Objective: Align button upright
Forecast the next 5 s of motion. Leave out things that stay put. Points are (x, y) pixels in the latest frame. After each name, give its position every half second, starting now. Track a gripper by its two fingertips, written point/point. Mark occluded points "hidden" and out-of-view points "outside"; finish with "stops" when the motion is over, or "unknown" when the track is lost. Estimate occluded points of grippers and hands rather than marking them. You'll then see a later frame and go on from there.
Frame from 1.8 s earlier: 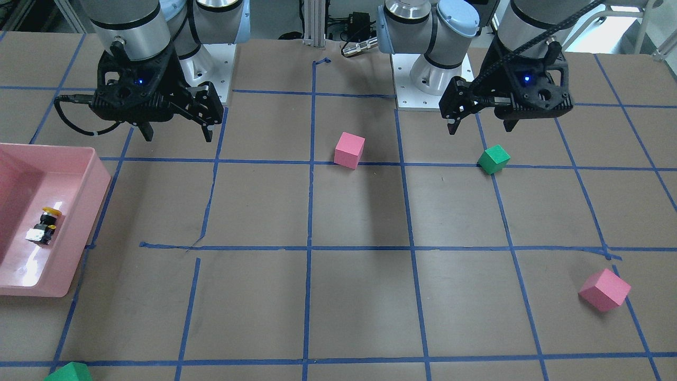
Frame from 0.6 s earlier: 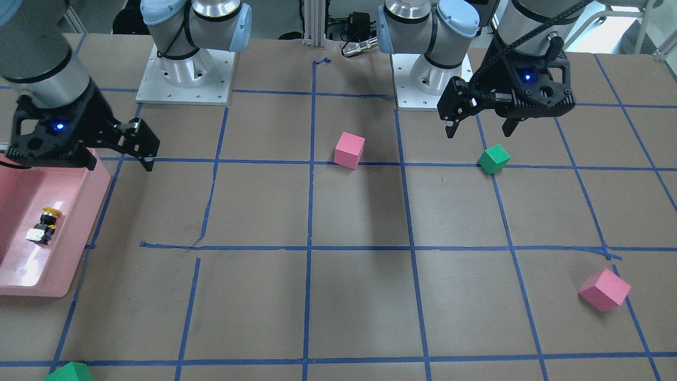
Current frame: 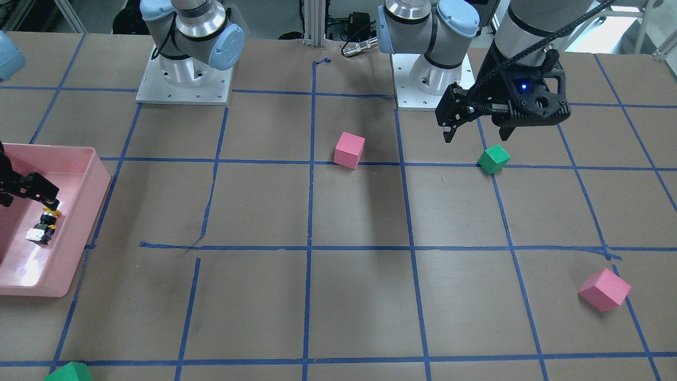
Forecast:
yellow-capped black push button: (43, 226) (43, 226) (43, 226) (43, 226) (43, 226) (29, 225) (11, 223) (200, 234) (288, 237) (320, 238) (319, 236)
robot's left gripper: (500, 137)/(449, 139) (495, 135)/(445, 136) (494, 134)/(444, 136) (492, 135)/(443, 136) (492, 134)/(443, 136) (493, 135)/(444, 137) (495, 135)/(446, 136) (508, 136)/(458, 138) (531, 137)/(483, 142) stops
robot's right gripper: (53, 206)/(10, 203) (45, 218)/(5, 212) (58, 221)/(20, 216) (57, 223)/(20, 218) (51, 224)/(33, 221) (27, 224)/(10, 223) (35, 218)/(15, 219) (206, 221)/(188, 225) (319, 224)/(305, 229) (325, 228)/(311, 232) (322, 224)/(308, 228)

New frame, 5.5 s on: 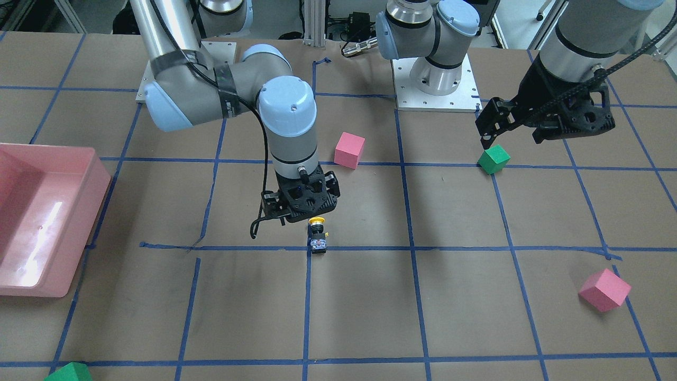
robot's left gripper: (533, 140)/(486, 145) (537, 138)/(489, 144) (523, 148)/(476, 151) (461, 171)/(416, 170) (417, 193)/(376, 189) (372, 212)/(333, 204) (351, 216)/(314, 210) (339, 213)/(305, 210) (344, 220)/(308, 218) (342, 223)/(306, 222) (340, 229)/(304, 228)
robot's right gripper: (319, 208)/(283, 219) (236, 148)/(182, 159) (211, 125)/(151, 133) (205, 128)/(145, 136) (198, 128)/(138, 132) (166, 133)/(105, 132) stops

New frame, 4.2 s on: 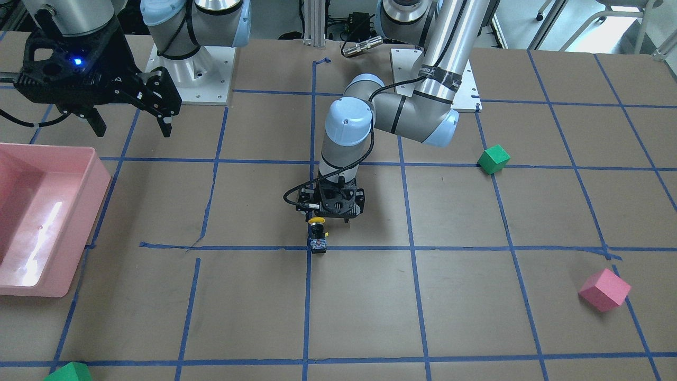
yellow-capped black push button: (317, 235) (317, 235) (317, 235) (315, 235) (313, 236) (312, 234) (311, 231) (309, 228) (307, 224) stops
robot's left gripper: (344, 221)/(308, 220) (342, 224)/(306, 223) (339, 231)/(304, 230) (332, 231)/(305, 230) (316, 230)/(303, 230) (308, 225)/(297, 230) (302, 219)/(296, 229) (300, 210)/(296, 221) (306, 215)/(303, 227) (303, 215)/(300, 228) (312, 209)/(306, 239)

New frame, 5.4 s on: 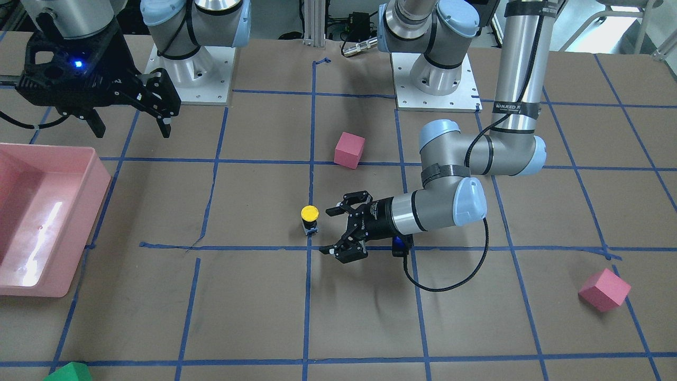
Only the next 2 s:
robot's left gripper: (327, 215)/(321, 250) (382, 228)/(371, 262) (475, 196)/(442, 222) (500, 156)/(455, 170) (497, 141)/(448, 146)

